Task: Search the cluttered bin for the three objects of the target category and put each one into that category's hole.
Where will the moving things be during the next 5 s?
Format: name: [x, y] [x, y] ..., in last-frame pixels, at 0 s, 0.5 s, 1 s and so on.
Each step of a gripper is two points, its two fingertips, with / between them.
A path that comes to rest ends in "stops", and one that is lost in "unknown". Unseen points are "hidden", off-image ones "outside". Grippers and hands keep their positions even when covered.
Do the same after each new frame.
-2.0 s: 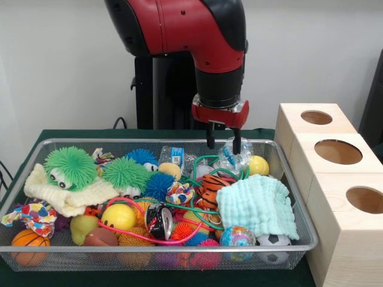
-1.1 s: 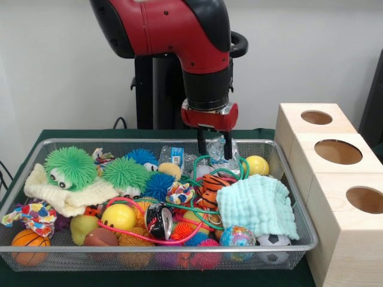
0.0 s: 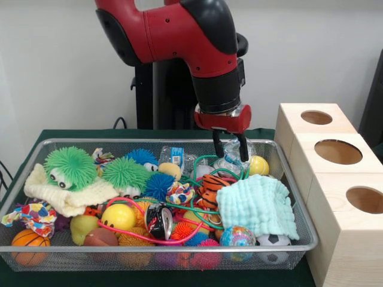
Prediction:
crushed clear plastic bottle: [238, 154] [250, 157] [251, 157] [255, 158] [258, 158] [259, 156] [260, 158] [264, 159] stops
gripper: [240, 164]/[222, 161] [251, 162]/[234, 159] [251, 164]/[235, 160] [253, 162]/[253, 162] [266, 160]/[266, 160] [261, 144]/[261, 144] [254, 133]/[254, 133] [255, 130]/[237, 126] [237, 148]/[219, 145] [213, 162]/[198, 156] [195, 158]/[184, 149]

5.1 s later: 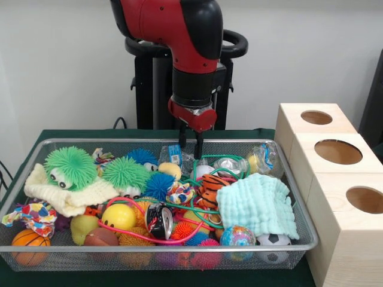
gripper: [195, 158]/[184, 149] [197, 157]/[185, 147] [196, 152]/[184, 142] [194, 155]/[184, 145] [199, 159]/[191, 147] [230, 159]/[223, 146] [233, 166]/[229, 152] [228, 171]/[224, 157] [226, 166]/[222, 151] [233, 158]/[230, 144] [236, 159]/[233, 145]

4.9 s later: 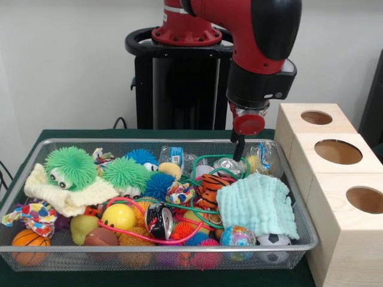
crushed clear plastic bottle: [262, 158] [262, 158] [262, 158] [262, 158] [262, 158] [262, 158] [262, 158] [250, 156] [247, 151] [256, 154] [265, 158]
gripper: [236, 159]/[233, 145] [238, 161]/[236, 147] [245, 174]/[244, 159] [247, 192]/[247, 178] [264, 178]/[261, 163] [288, 157]/[283, 143] [262, 162]/[259, 149] [231, 160]/[229, 148] [232, 156]/[230, 143] [241, 155]/[239, 143] [250, 155]/[247, 142]

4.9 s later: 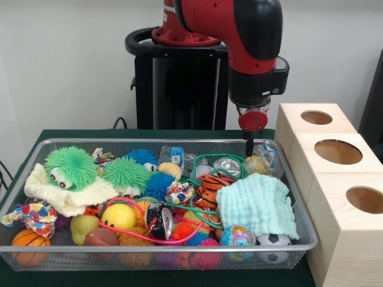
crushed clear plastic bottle: [265, 158] [266, 159] [267, 160] [269, 157] [268, 148] [265, 146] [262, 145] stops
gripper: [249, 154]/[246, 142] [249, 162]/[246, 149] [250, 182]/[248, 170] [254, 176]/[252, 164] [256, 160]/[252, 147] [250, 158]/[246, 146] [244, 154]/[242, 150] [234, 151]/[234, 151] [236, 161]/[231, 150] [240, 150]/[235, 138] [253, 130]/[245, 118]

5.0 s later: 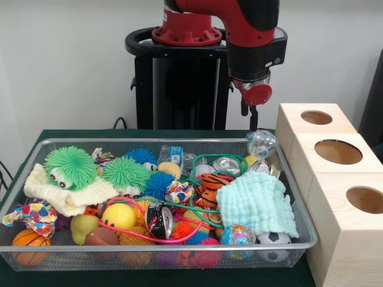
gripper: [252, 130]/[245, 118] [253, 134]/[245, 122] [253, 142]/[246, 130] [259, 143]/[253, 131] [259, 142]/[253, 130] [253, 150]/[247, 139] [253, 151]/[249, 140] [255, 150]/[250, 139] [256, 150]/[251, 138] [266, 132]/[261, 120] [272, 121]/[267, 108]

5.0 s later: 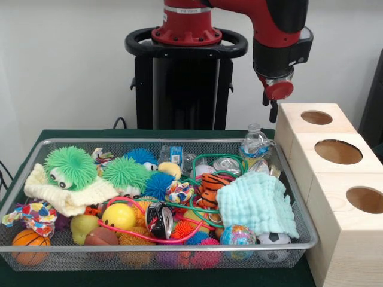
gripper: [272, 120]/[267, 108] [268, 122]/[263, 109] [261, 125]/[256, 112] [252, 135]/[247, 123] [250, 137]/[246, 124] [253, 127]/[248, 115] [257, 120]/[251, 108] [256, 122]/[250, 110] [254, 125]/[248, 113] [254, 135]/[248, 123] [266, 143]/[260, 130]

